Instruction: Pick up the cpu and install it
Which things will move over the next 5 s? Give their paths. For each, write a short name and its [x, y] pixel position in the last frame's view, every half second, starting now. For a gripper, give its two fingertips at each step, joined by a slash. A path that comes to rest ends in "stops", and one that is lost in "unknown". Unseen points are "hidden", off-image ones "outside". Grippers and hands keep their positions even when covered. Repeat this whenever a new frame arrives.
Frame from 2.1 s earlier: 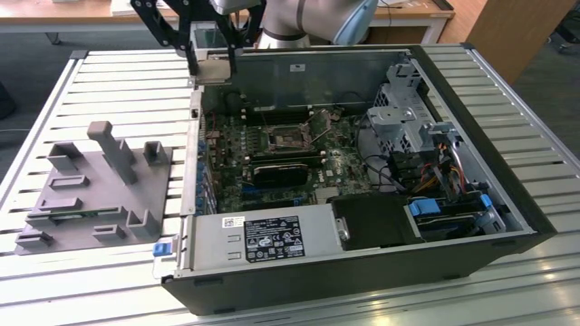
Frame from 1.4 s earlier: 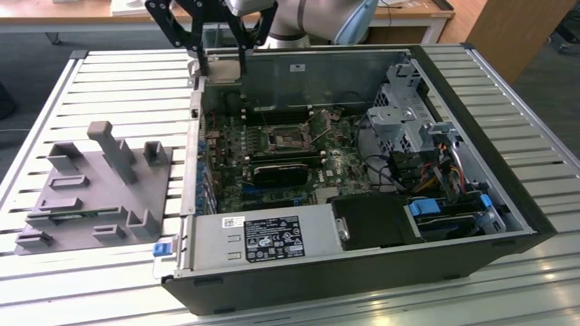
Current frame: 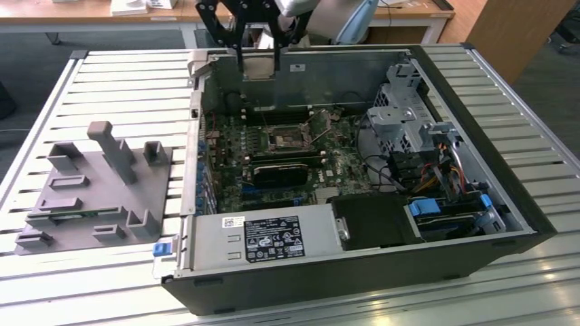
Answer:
silver CPU chip: [259, 68] [268, 64] [279, 62] [291, 62] [300, 61] [304, 61] stops
gripper: [275, 80]/[245, 81] [283, 76]/[254, 77] [293, 73]/[265, 74] [305, 72]/[277, 73] [313, 71]/[285, 73] [317, 71]/[290, 72] stops

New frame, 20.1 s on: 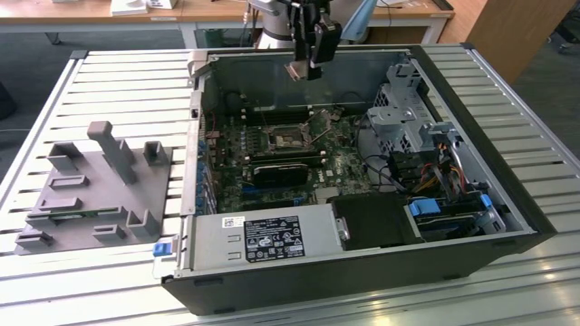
silver CPU chip: [304, 67] [304, 68] [304, 69] [304, 71] [303, 73] [303, 74] [302, 76] [302, 78] stops
gripper: [312, 89]/[302, 73] [311, 91]/[303, 74] [310, 92]/[304, 75] [309, 92]/[305, 75] [307, 93]/[303, 76] [306, 96]/[302, 79] [306, 98]/[302, 81] [305, 100]/[302, 83] stops

